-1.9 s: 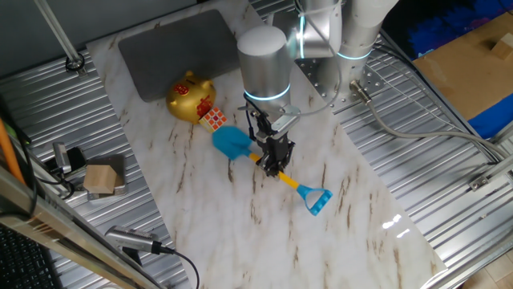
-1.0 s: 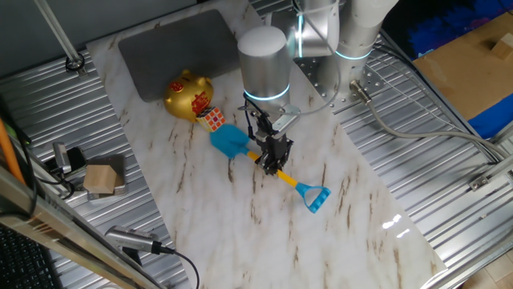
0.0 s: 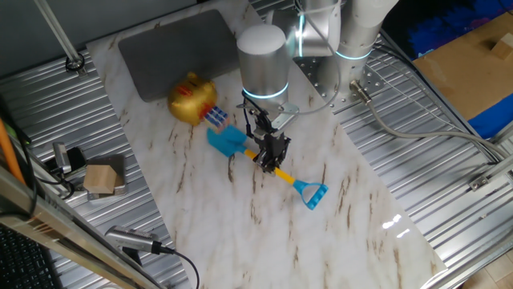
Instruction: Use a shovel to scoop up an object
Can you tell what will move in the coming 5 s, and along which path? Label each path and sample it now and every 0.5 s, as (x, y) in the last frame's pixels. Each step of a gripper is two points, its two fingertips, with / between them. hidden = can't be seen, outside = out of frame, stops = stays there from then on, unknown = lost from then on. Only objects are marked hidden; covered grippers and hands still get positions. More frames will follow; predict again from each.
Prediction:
blue and yellow toy shovel: (264, 164) (264, 164) (264, 163) (265, 162) (265, 166) (265, 166) (265, 171) (258, 179) (250, 184) (241, 190) (236, 194)
Rubik's cube: (216, 119) (222, 125) (224, 125) (227, 125) (228, 125) (228, 124) (227, 129) (218, 135) (207, 142) (197, 149) (191, 153)
gripper: (277, 170)/(274, 173) (277, 170)/(274, 173) (277, 171)/(273, 174) (277, 169)/(274, 173) (277, 172)/(273, 176) (277, 172)/(274, 175) (276, 179)/(272, 182) (269, 185)/(266, 188) (262, 192)/(258, 196) (253, 198)/(250, 202) (248, 203)/(244, 207)

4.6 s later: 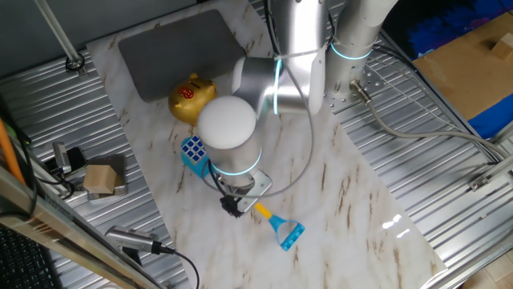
blue and yellow toy shovel: (240, 191) (235, 195) (233, 199) (231, 206) (230, 211) (229, 214) stops
Rubik's cube: (195, 150) (190, 154) (188, 159) (186, 169) (184, 178) (181, 185) stops
gripper: (253, 199)/(249, 203) (248, 204)/(244, 207) (246, 209)/(243, 212) (247, 213)/(244, 217) (247, 217)/(244, 222) (247, 221)/(245, 226) (247, 222)/(245, 226) (247, 222)/(245, 227) (247, 222)/(245, 227) (249, 218)/(243, 230) (246, 215)/(243, 221)

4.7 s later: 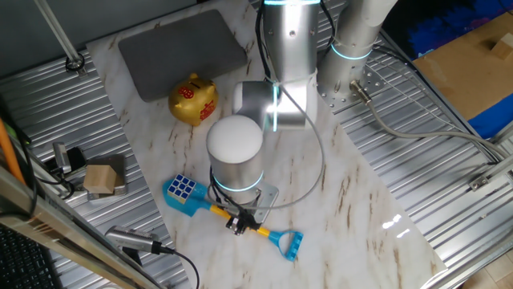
gripper: (249, 217)/(243, 229) (244, 209)/(240, 215) (235, 184)/(235, 185) (237, 168)/(237, 168) (236, 170)/(236, 170) (236, 170)/(236, 170) (231, 168)/(231, 168) (213, 159)/(213, 159) (201, 151)/(201, 151) (197, 146)/(197, 146) (197, 146)/(197, 146)

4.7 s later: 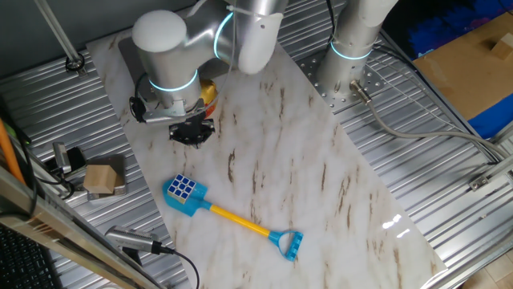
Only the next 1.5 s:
gripper: (197, 146)/(197, 146) (197, 146)/(197, 146) (186, 142)/(186, 142) (173, 142)/(173, 142)

